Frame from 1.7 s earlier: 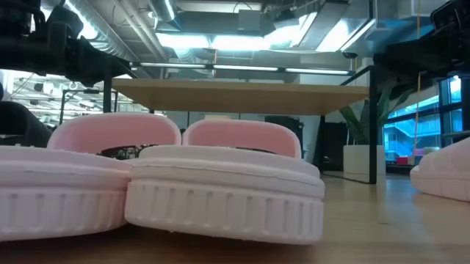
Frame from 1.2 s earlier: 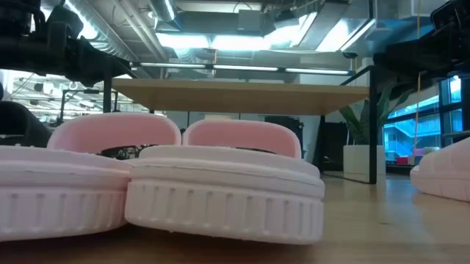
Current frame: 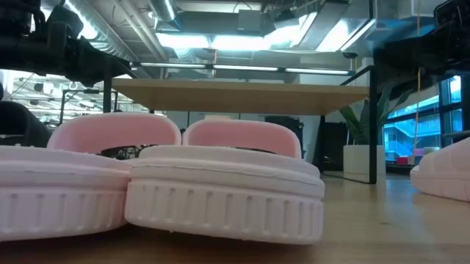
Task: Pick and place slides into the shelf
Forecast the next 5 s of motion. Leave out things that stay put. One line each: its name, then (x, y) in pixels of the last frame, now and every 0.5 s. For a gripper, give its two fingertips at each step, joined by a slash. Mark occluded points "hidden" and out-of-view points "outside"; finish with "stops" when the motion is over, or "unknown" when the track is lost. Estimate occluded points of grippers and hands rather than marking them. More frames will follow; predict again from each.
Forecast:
robot's right gripper: (384, 43)/(374, 48) (385, 30)/(375, 40) (389, 10)/(378, 23) outside outside outside outside outside outside outside outside

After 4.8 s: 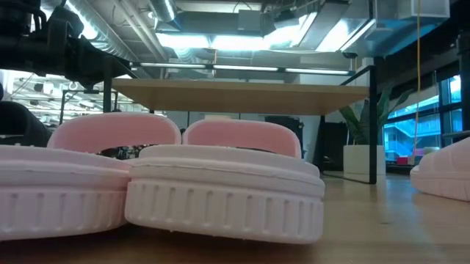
pink slide sandal: (446, 172) (446, 172) (446, 172) (446, 172) (446, 172) (444, 172) (441, 172) (438, 172) stops
robot's right gripper: outside outside outside outside outside outside outside outside outside outside (284, 55)/(284, 55)

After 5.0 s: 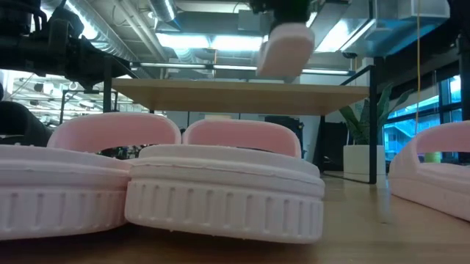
pink slide sandal: (286, 54) (288, 73) (287, 74) (288, 73) (289, 71) (293, 69) (296, 71) stops
robot's right gripper: (284, 55)/(284, 55) (284, 83)/(284, 83) (283, 84)/(283, 83) (282, 84)/(284, 77) (278, 64)/(280, 57) (284, 68)/(286, 62) (285, 69)/(288, 62) (286, 76)/(292, 66) (295, 77)/(301, 67) (295, 74)/(299, 64) (289, 48)/(293, 43)

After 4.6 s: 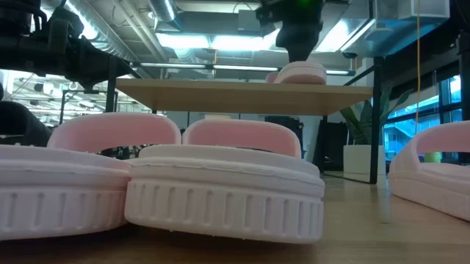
pink slide sandal: (435, 173) (435, 173) (435, 173) (435, 173) (435, 173) (435, 173) (434, 173) (434, 173) (435, 173) (353, 92) (257, 8)
robot's right gripper: (295, 72)/(298, 62) (291, 42)/(294, 38) (325, 5)/(320, 10) outside outside outside outside outside outside outside (274, 6)/(274, 6)

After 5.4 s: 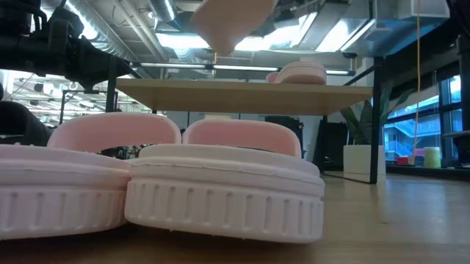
pink slide sandal: (232, 21) (232, 38) (235, 45) (237, 53) (242, 63) (244, 64) (248, 70) stops
robot's right gripper: (245, 27)/(245, 27) (244, 46)/(244, 46) (251, 49)/(251, 49) (251, 62)/(251, 62) (257, 72)/(257, 71) (260, 80)/(261, 79) (258, 83)/(262, 82) (255, 86)/(264, 83) (250, 69)/(260, 67) (259, 50)/(267, 50) outside

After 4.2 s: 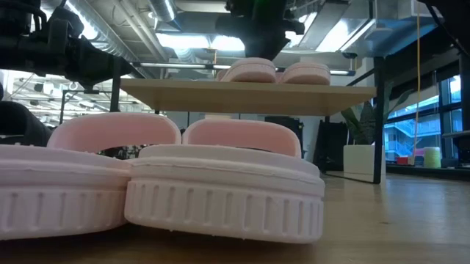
robot's right gripper: (252, 70)/(261, 68) (262, 9)/(269, 12) outside (306, 1)/(304, 8) outside outside (371, 16)/(365, 15) (282, 32)/(285, 35) (267, 47)/(271, 47) (261, 67)/(268, 61) (247, 137)/(253, 113)

